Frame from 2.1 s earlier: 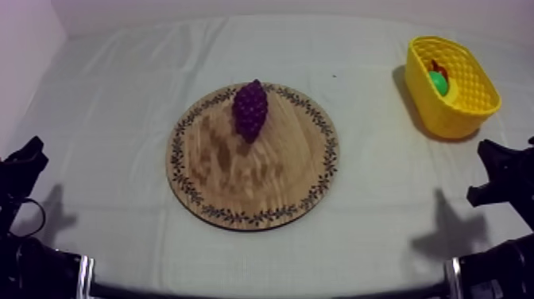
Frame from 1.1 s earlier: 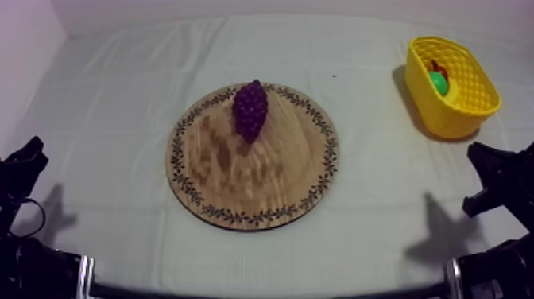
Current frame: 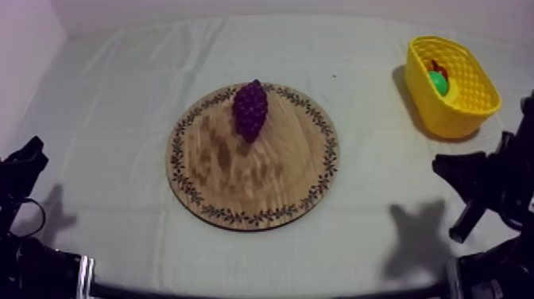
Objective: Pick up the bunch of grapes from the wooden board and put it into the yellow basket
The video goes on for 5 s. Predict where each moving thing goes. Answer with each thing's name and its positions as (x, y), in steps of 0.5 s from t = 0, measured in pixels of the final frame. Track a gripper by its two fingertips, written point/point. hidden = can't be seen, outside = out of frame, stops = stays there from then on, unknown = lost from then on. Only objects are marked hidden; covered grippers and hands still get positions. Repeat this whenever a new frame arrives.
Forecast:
robot's right gripper: (438, 163)/(439, 163) (422, 114)/(422, 114) (353, 82)/(354, 81) (279, 66)/(280, 66) (276, 65)/(276, 65) (276, 65)/(277, 65) (261, 66)/(267, 65) (240, 72)/(297, 64) (240, 82)/(297, 73) (231, 104)/(283, 93) (234, 110)/(283, 99)

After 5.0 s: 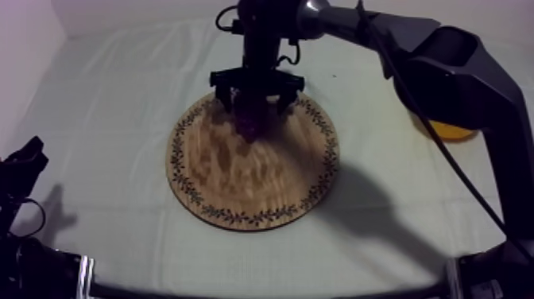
purple bunch of grapes: (250, 110) (252, 110) (256, 84) (259, 58) (284, 41) (342, 37) (400, 33) (448, 35) (466, 54) (460, 77) (457, 97)
robot's right gripper: (234, 110)/(283, 99) (241, 109)/(275, 101) (239, 107)/(273, 97) (242, 73)/(279, 62) (249, 30)/(291, 19) (291, 25)/(331, 16) (375, 20)/(410, 19) (437, 27)/(470, 30) (452, 46)/(484, 50) (442, 70)/(473, 72) (432, 71)/(474, 73)

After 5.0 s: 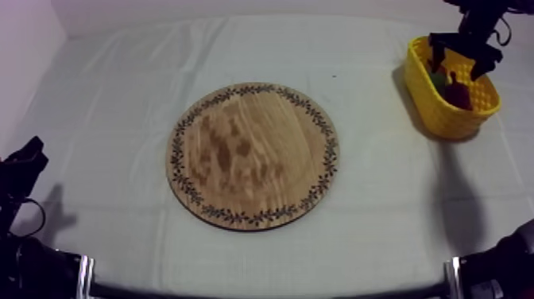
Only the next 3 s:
purple bunch of grapes: (457, 97) (446, 105) stops
robot's right gripper: (432, 71)/(474, 73) (437, 57)/(481, 60) (459, 57)/(491, 62) (475, 89)/(498, 92) (484, 113)/(490, 112) (478, 144)/(478, 144) (487, 149)/(488, 149)

